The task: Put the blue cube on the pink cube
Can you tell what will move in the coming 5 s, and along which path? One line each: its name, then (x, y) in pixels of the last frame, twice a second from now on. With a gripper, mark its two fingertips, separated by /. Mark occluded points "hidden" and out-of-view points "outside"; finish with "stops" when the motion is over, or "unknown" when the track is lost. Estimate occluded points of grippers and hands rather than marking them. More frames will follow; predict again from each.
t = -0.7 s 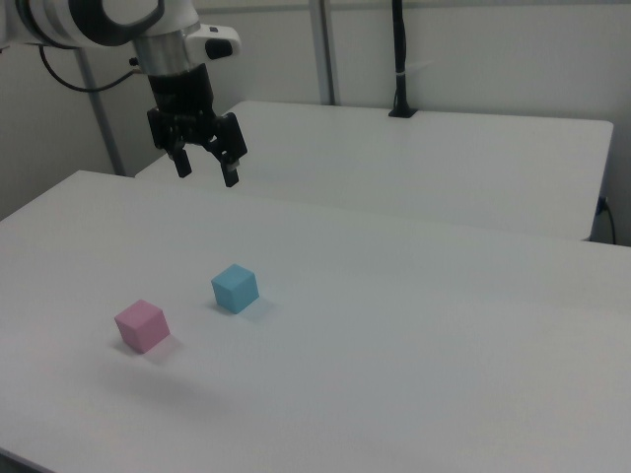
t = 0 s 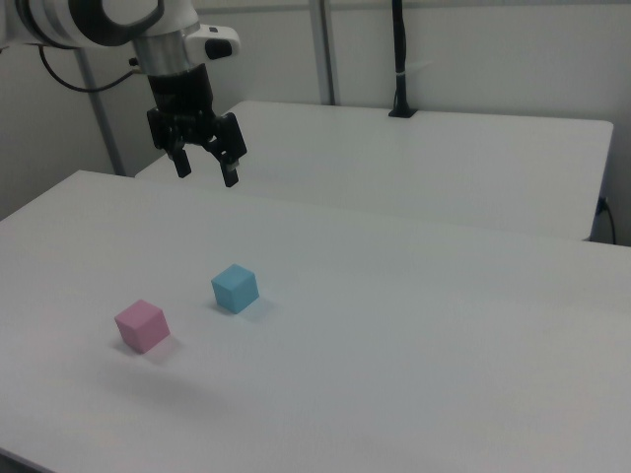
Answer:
blue cube: (235, 289) (235, 289) (235, 289) (235, 289) (234, 289) (233, 288) (220, 288) (178, 291) (135, 294) (135, 296) (137, 299)
gripper: (232, 183)/(189, 175) (232, 185)/(189, 177) (250, 220)/(206, 215) (256, 248)/(218, 242) (253, 274)/(221, 263) (248, 286)/(218, 274) (239, 286)/(221, 278) (194, 257)/(174, 252) (140, 291)/(120, 286) (143, 290)/(123, 284) (142, 292)/(111, 282)

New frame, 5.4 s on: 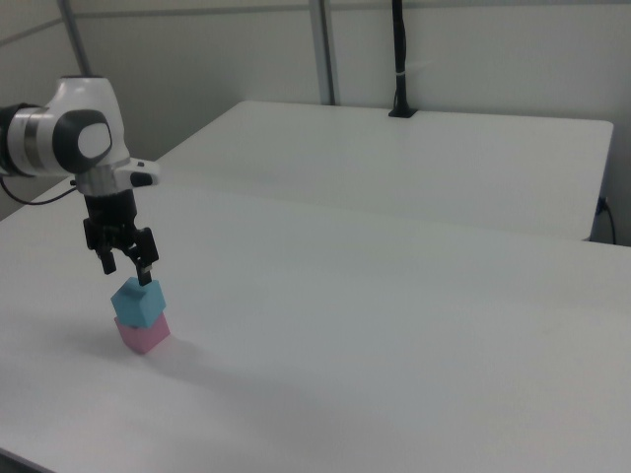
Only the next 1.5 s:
gripper: (145, 285)/(113, 275) (152, 219)/(120, 207) (208, 190)/(169, 178) (240, 181)/(199, 169)

